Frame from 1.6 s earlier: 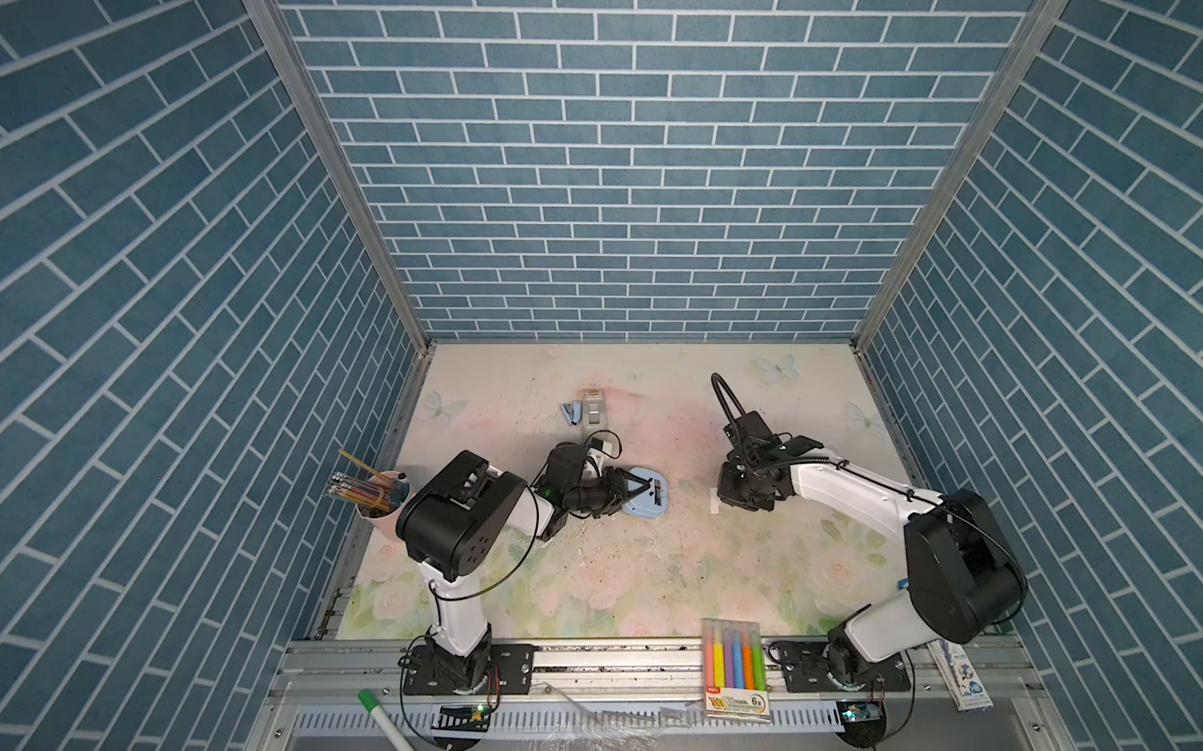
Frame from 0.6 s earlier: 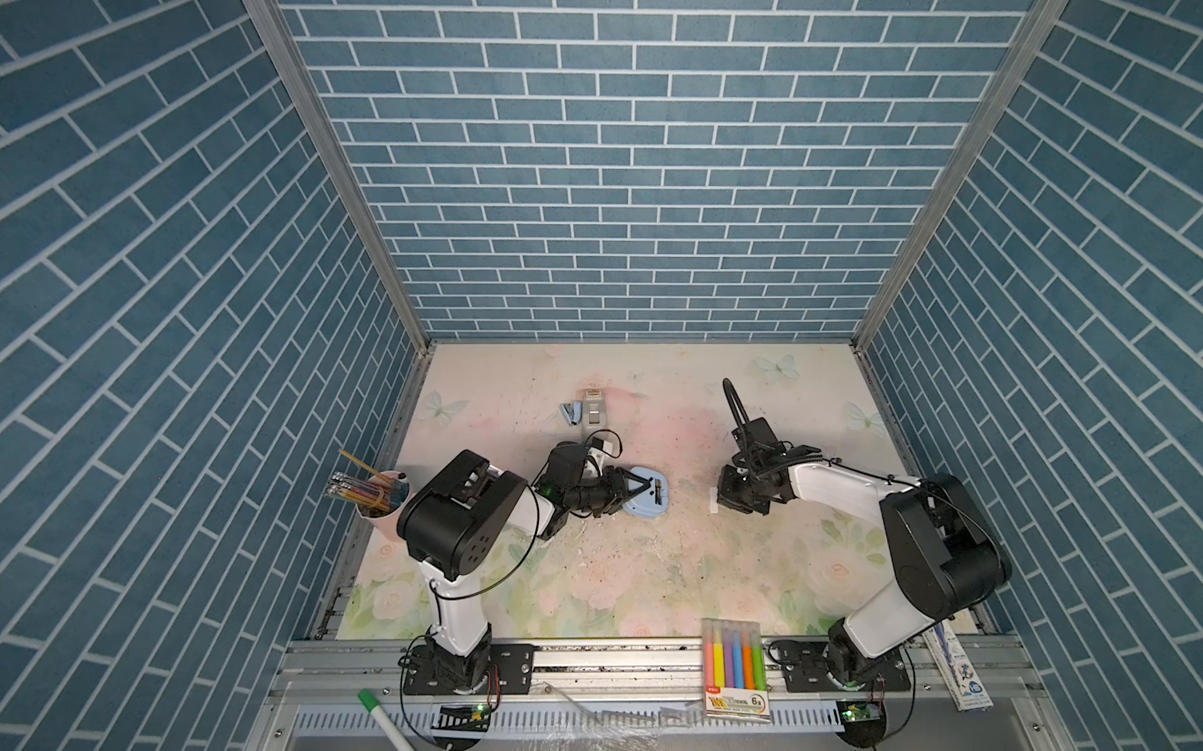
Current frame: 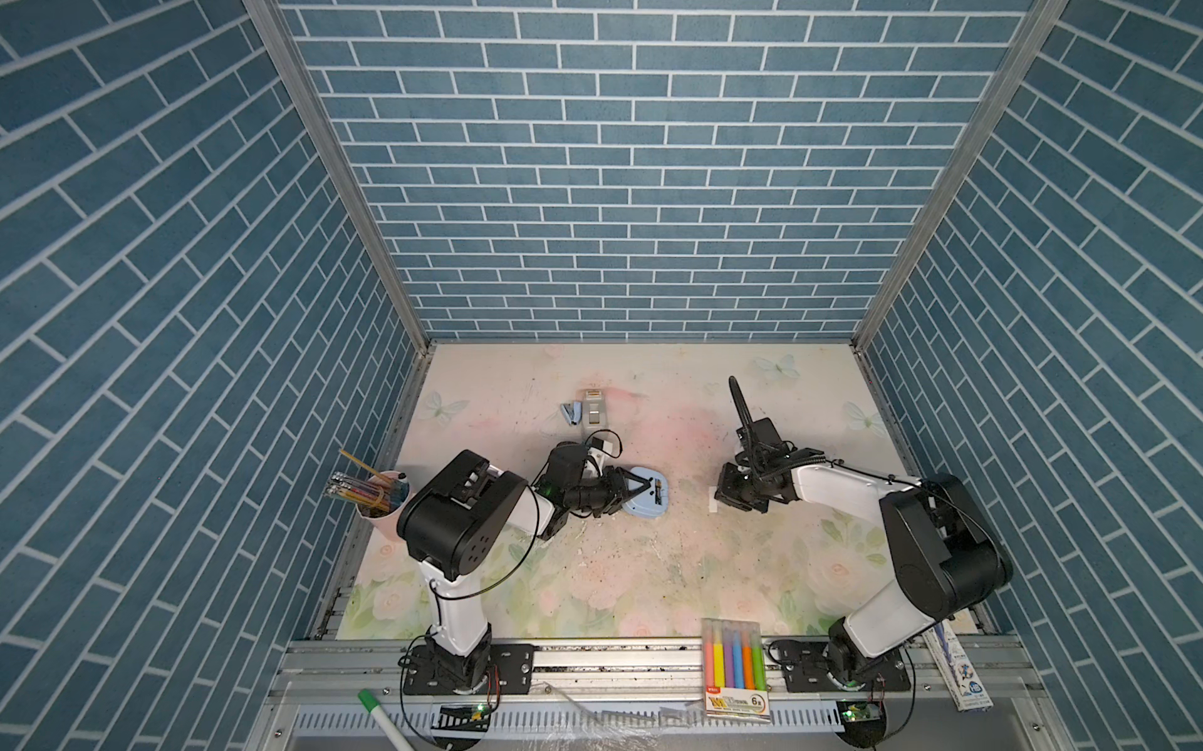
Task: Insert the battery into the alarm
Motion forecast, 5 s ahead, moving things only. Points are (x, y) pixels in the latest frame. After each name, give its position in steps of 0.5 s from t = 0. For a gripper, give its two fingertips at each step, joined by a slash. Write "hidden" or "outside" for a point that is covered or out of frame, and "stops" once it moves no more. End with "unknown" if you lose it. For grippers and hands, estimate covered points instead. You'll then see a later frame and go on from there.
small white battery: (712, 499) (712, 496) (711, 493) (704, 481) (700, 474) (699, 473) (701, 477) (688, 475) (676, 483) stops
robot's right gripper: (716, 496)/(721, 498) (715, 495)/(715, 495) (716, 491)/(716, 491) (711, 476)/(711, 476) (710, 475)/(710, 475) (706, 469)/(706, 469) (708, 474)/(708, 474) (694, 472)/(695, 472) (680, 481)/(680, 481) stops

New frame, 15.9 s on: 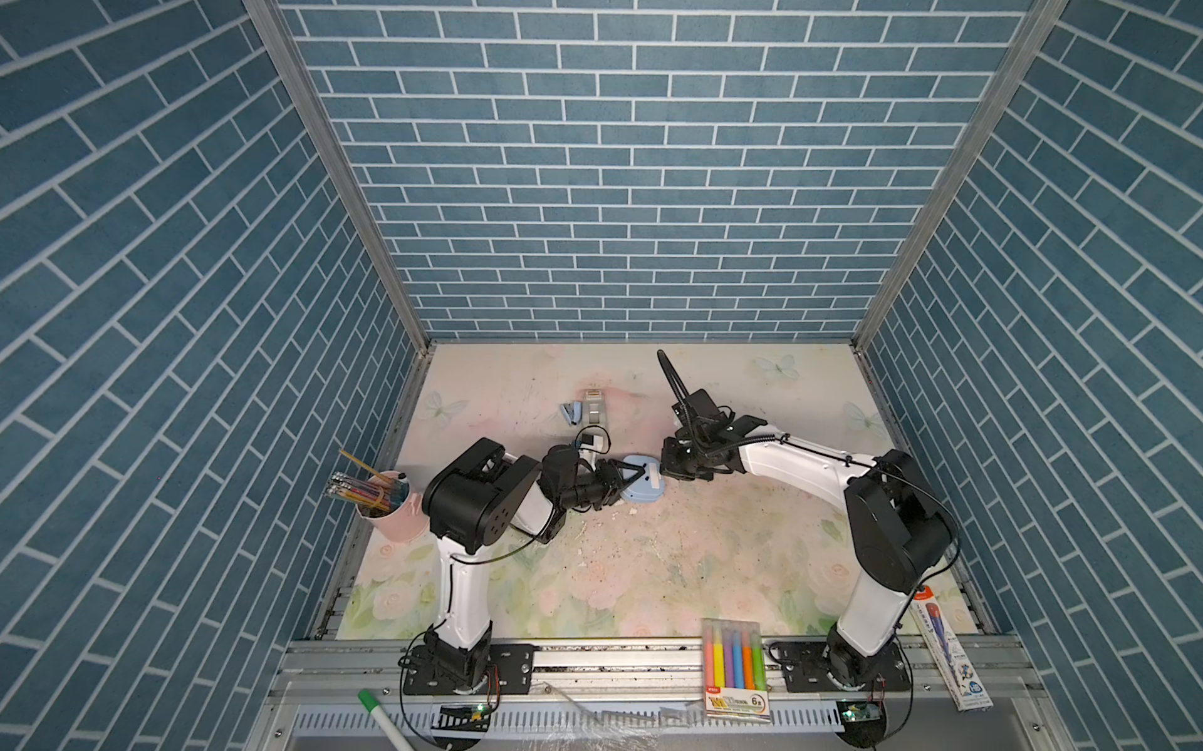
robot's left gripper: (636, 481)/(642, 473) (636, 481)/(642, 473) (636, 481)/(642, 472) (636, 481)/(642, 472) (636, 481)/(642, 473) (635, 481)/(641, 472) (636, 481)/(641, 472) (644, 472)/(650, 460) (643, 456)/(651, 441) (638, 470)/(645, 455) (638, 467)/(645, 452)
robot's right gripper: (663, 470)/(663, 470) (658, 471)/(658, 471) (657, 472)/(657, 472) (656, 476)/(656, 476) (655, 475)/(656, 475) (650, 466)/(650, 466) (658, 482)/(659, 482) (659, 467)/(684, 464) (651, 468)/(683, 448) (635, 496)/(657, 465) (632, 480)/(654, 452)

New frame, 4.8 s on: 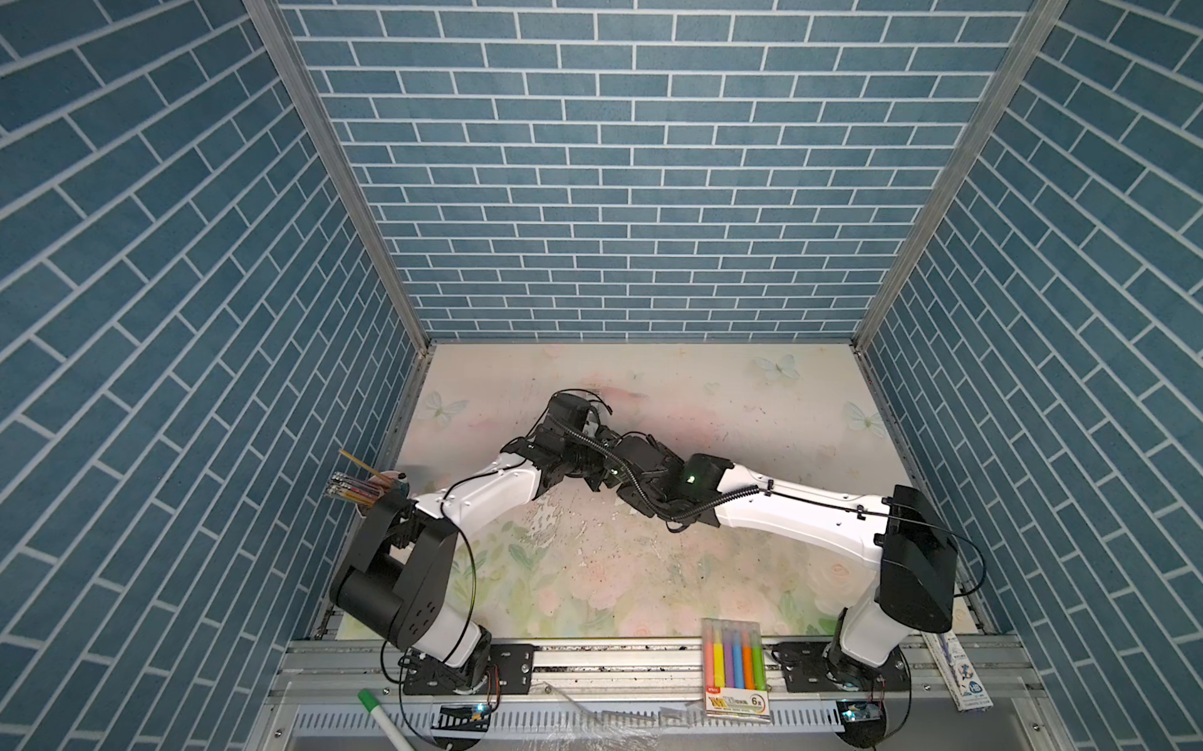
light blue alarm clock: hidden hidden (637, 479) (636, 483) (635, 486) hidden hidden (664, 465) (687, 454) (677, 446) (668, 444)
robot's left gripper: (638, 469)/(645, 453) (636, 473)/(644, 457) (638, 481)/(646, 466) (638, 480)/(646, 464) (643, 487)/(650, 471) (644, 489)/(651, 472) (642, 475)/(653, 450) (603, 424)/(615, 404) (577, 428)/(590, 418) (607, 447)/(613, 434) (631, 437)/(631, 429)
robot's right gripper: (633, 482)/(654, 454) (631, 483)/(655, 452) (638, 496)/(663, 462) (647, 499)/(672, 467) (645, 499)/(661, 471) (651, 496)/(660, 477) (652, 487)/(663, 471) (658, 490)/(672, 477) (682, 465)/(698, 462) (673, 456)/(683, 461) (666, 451)/(672, 456)

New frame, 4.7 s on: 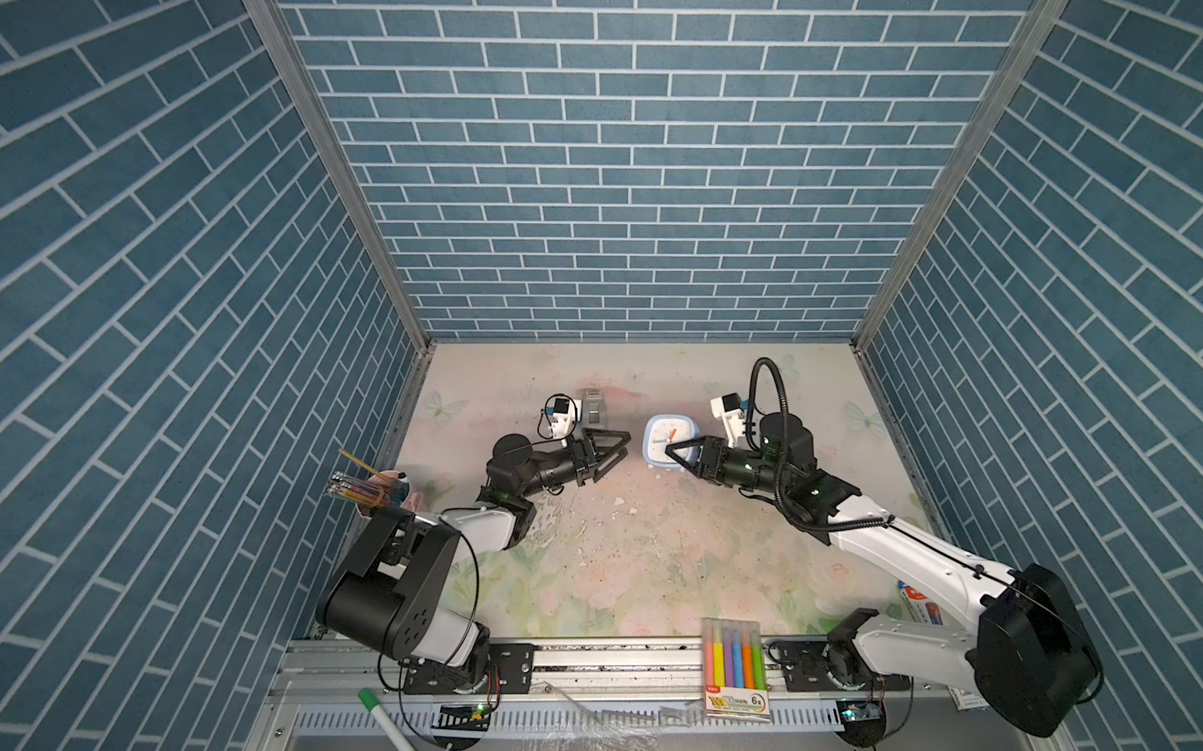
light blue alarm clock: (671, 443) (666, 445) (662, 445) (658, 445) (653, 445) (656, 449) (652, 462) (645, 499) stops
robot's left gripper: (626, 450)/(629, 437) (632, 437)/(632, 429) (638, 440)/(637, 431) (646, 442)/(645, 436) (646, 441)/(646, 436) (649, 444)/(649, 439) (642, 460)/(646, 453) (634, 499)/(642, 490) (622, 504)/(646, 484) (591, 504)/(626, 489) (500, 427)/(553, 420)
robot's right gripper: (668, 449)/(676, 454) (665, 450)/(670, 455) (664, 447)/(667, 452) (654, 455)/(657, 459) (652, 454)/(654, 458) (658, 454)/(669, 462) (726, 455)/(759, 471) (742, 471)/(777, 490) (742, 471)/(777, 490) (749, 466)/(784, 485) (809, 460)/(854, 476)

